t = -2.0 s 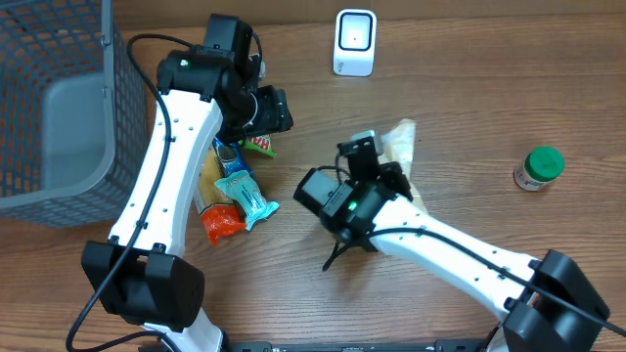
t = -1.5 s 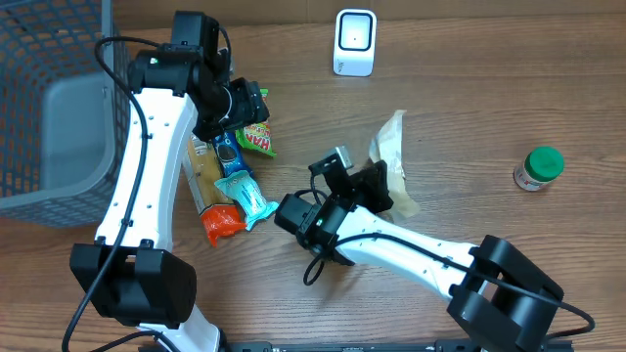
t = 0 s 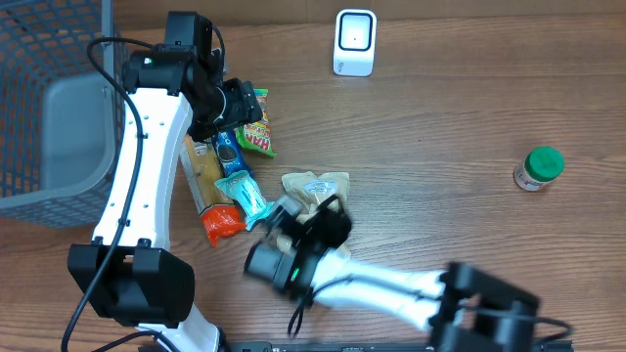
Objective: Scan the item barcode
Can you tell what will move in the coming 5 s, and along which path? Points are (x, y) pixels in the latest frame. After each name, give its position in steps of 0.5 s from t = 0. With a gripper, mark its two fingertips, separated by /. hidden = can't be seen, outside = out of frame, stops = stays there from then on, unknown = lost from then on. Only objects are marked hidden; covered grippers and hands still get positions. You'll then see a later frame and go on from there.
cream and brown snack pouch: (316, 221) (316, 221) (316, 221) (322, 222) (360, 216) (380, 205) (382, 206) (389, 212) (389, 212) (391, 213) (389, 221)
robot's left gripper: (220, 129)/(256, 115) (220, 129)/(256, 116) (220, 129)/(256, 116) (220, 131)/(255, 118) (220, 131)/(255, 118) (220, 130)/(256, 116) (254, 154)/(283, 145) (313, 165)/(347, 160) (338, 178)/(364, 175) (356, 180)/(365, 179) (362, 180)/(367, 179)
robot's right gripper: (333, 214)/(349, 195) (350, 195)/(377, 195) (332, 231)/(358, 234) (339, 241)/(346, 243) (368, 239)/(368, 239) (419, 197)/(419, 197) (435, 193)/(442, 194) (422, 191)/(441, 195) (417, 196)/(436, 199) stops

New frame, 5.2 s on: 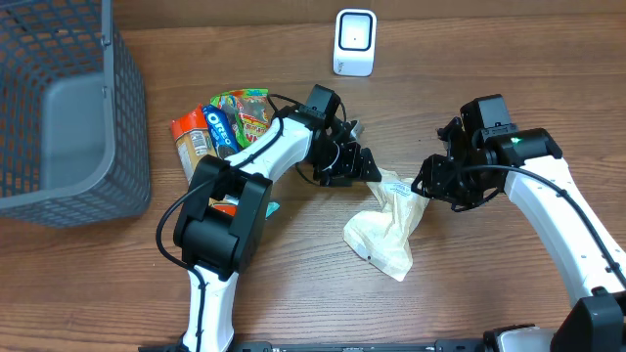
cream and brown snack pouch: (388, 224) (389, 227) (391, 234) (358, 210) (327, 193) (320, 192) (319, 192) (319, 192) (319, 193) (328, 194) (348, 189)
robot's left gripper: (353, 183)/(377, 179) (375, 184)/(393, 180) (387, 189)/(387, 189) (350, 172)/(350, 172) (309, 150)/(309, 150) (300, 149)/(300, 149) (300, 149)/(300, 149) (301, 150)/(301, 150) (301, 152)/(301, 152) (297, 154)/(304, 150) (268, 151)/(288, 139)
robot's right gripper: (417, 196)/(436, 199) (417, 197)/(436, 200) (417, 197)/(436, 200) (412, 193)/(430, 196) (380, 185)/(400, 191) (346, 206)/(370, 201) (322, 211)/(350, 196) (312, 205)/(339, 191) (328, 205)/(329, 204) (343, 197)/(343, 197) (366, 196)/(366, 196)

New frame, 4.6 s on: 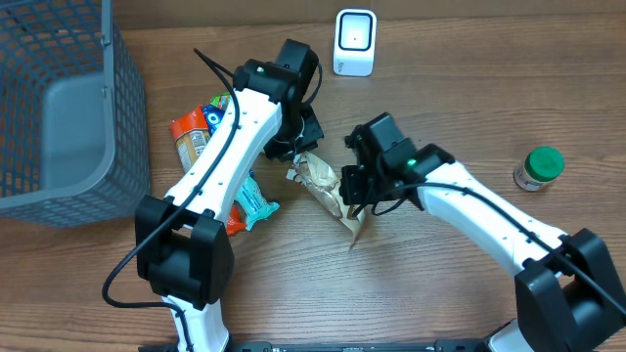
cream and brown snack pouch: (331, 194) (352, 188) (350, 199) (356, 201) (359, 202) (358, 200) (356, 198) (355, 198) (355, 198) (354, 196) (350, 193)
robot's left gripper: (293, 153)/(303, 149) (268, 151)/(289, 139) (268, 150)/(289, 140) (275, 147)/(283, 143) (275, 147)/(282, 143) (276, 146)/(283, 142) (280, 146)/(287, 143) (270, 142)/(277, 138) (262, 141)/(272, 136) stops
robot's right gripper: (346, 198)/(346, 198) (366, 197)/(369, 197) (368, 194)/(383, 195) (370, 163)/(370, 163) (370, 186)/(370, 186) (375, 199)/(375, 199) (374, 214)/(382, 214) (376, 169)/(396, 171) (365, 187)/(386, 190) (361, 193)/(376, 194) (364, 196)/(364, 196)

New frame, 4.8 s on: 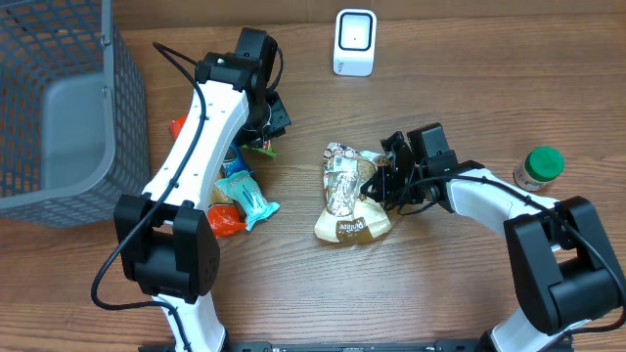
cream and brown snack pouch: (352, 194) (346, 193) (339, 192) (344, 188) (354, 187) (362, 221) (364, 249) (364, 257) (364, 257) (361, 257) (347, 259)
robot's right gripper: (365, 195)/(366, 195) (361, 193)/(361, 193) (356, 192)/(356, 192) (353, 188)/(353, 188) (364, 184)/(364, 184) (367, 181)/(367, 181) (371, 187)/(372, 186) (399, 216)/(426, 223) (411, 243)/(442, 257) (396, 248)/(421, 256) (390, 245)/(396, 246)

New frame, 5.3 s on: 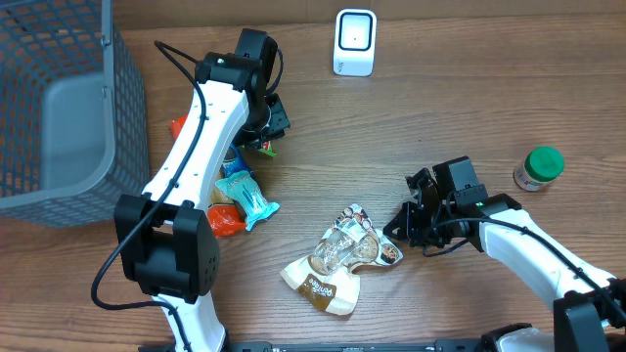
cream and brown snack pouch: (338, 260) (338, 260) (337, 260) (326, 251) (357, 226) (380, 212) (364, 219) (339, 231) (324, 238) (324, 238) (316, 237)
robot's right gripper: (388, 238)/(388, 238) (391, 252)/(416, 265) (372, 242)/(394, 255) (377, 231)/(377, 231) (404, 209)/(404, 209) (439, 179)/(439, 179) (377, 166)/(377, 166) (318, 189)/(338, 186) (335, 206)/(366, 201) (328, 229)/(351, 226) (316, 224)/(332, 223)

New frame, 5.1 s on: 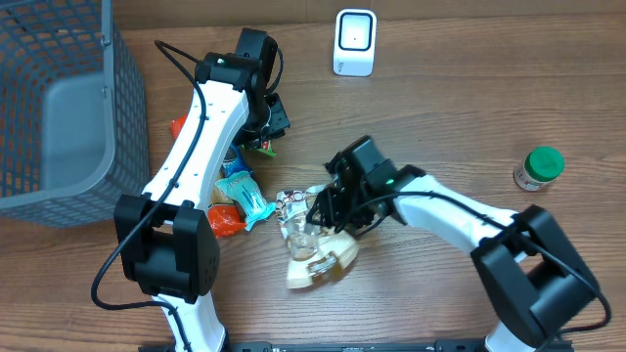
cream and brown snack pouch: (314, 237) (310, 241) (353, 202) (389, 168) (389, 168) (380, 195) (374, 212) (373, 215) (372, 215) (373, 214) (375, 210)
robot's right gripper: (310, 227)/(325, 228) (315, 235)/(315, 235) (392, 206)/(392, 206) (404, 160)/(404, 160) (397, 166)/(397, 166) (360, 211)/(372, 201) (313, 227)/(344, 208) (369, 210)/(395, 188) (370, 223)/(387, 200) (362, 211)/(375, 193) (367, 214)/(383, 195)

